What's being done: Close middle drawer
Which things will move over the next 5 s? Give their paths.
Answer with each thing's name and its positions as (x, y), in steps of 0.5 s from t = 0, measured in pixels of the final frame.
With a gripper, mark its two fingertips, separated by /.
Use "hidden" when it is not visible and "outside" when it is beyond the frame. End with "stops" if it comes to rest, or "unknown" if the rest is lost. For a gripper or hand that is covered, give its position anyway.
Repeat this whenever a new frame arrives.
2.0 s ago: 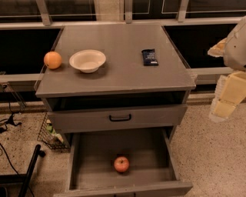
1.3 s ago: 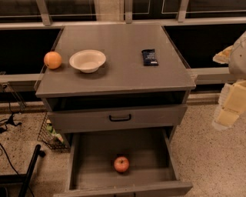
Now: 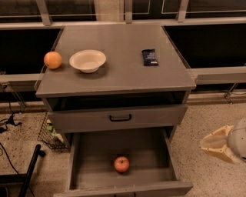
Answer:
robot gripper: (200, 142)/(201, 148) (199, 146)/(200, 151) (193, 164)/(194, 170) (188, 180)/(188, 185) outside outside outside outside outside outside (147, 195)/(148, 195)

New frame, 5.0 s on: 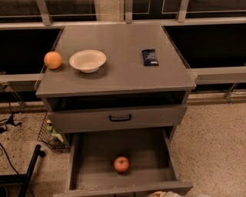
gray drawer with black handle: (122, 166) (122, 162) (121, 155) (121, 151) (121, 148) (120, 146) (120, 143) (120, 141) (120, 139) (120, 137) (120, 137)
red apple: (121, 164) (121, 158) (120, 150) (120, 143) (120, 140) (119, 137) (119, 133) (119, 130) (118, 127) (118, 125) hidden
robot gripper: (147, 195)/(148, 195) (140, 190)/(141, 193) (134, 177)/(135, 180) (132, 171)/(132, 174) (131, 167)/(130, 170) (133, 162)/(133, 164) (138, 155)/(138, 158) (138, 152)/(138, 155) (137, 149)/(137, 152) (137, 147)/(137, 150) (136, 147)/(136, 150)

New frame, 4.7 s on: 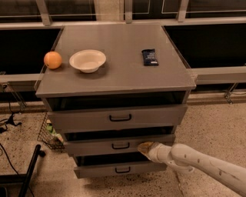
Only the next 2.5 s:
robot gripper: (138, 147)/(138, 150) (135, 147)/(135, 150) (133, 150)/(133, 153) (133, 156)/(133, 159) (133, 159)/(133, 162) (134, 159)/(134, 162)

